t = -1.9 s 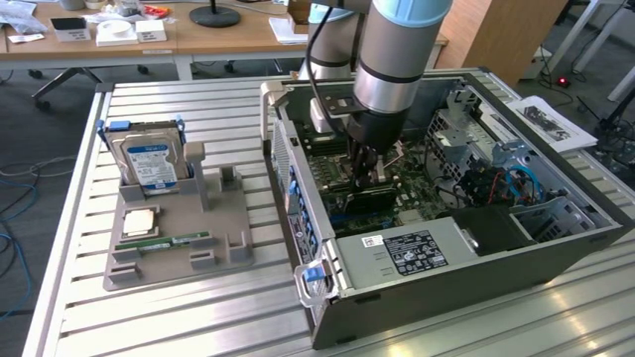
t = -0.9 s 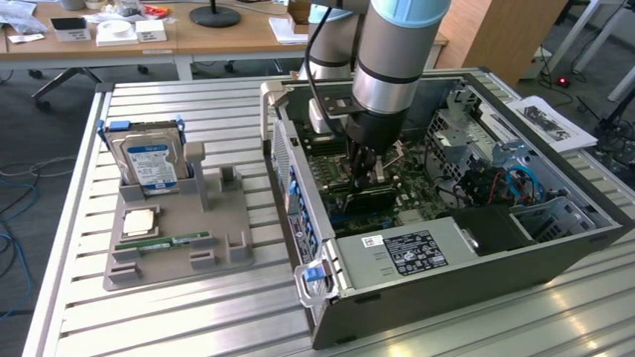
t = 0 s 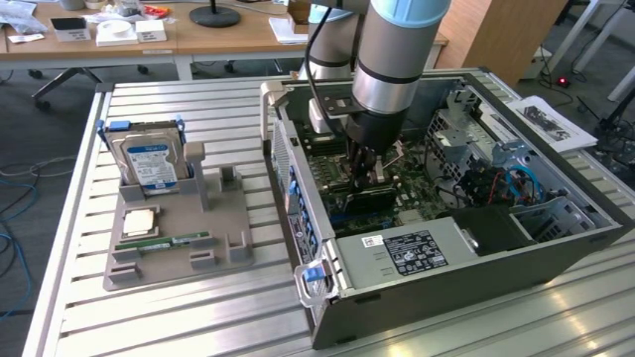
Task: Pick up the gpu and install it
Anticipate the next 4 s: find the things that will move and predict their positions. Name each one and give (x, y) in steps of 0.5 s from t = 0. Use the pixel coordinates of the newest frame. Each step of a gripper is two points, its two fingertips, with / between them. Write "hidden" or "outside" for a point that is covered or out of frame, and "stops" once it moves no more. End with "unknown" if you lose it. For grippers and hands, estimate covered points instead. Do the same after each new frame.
gripper: (355, 191)/(355, 191) (355, 191)/(355, 191) (356, 189)/(356, 190) (356, 186)/(357, 187) (358, 183)/(359, 183) (361, 180)/(361, 180) (363, 175)/(363, 176) (365, 170)/(365, 170) (367, 164)/(367, 165)

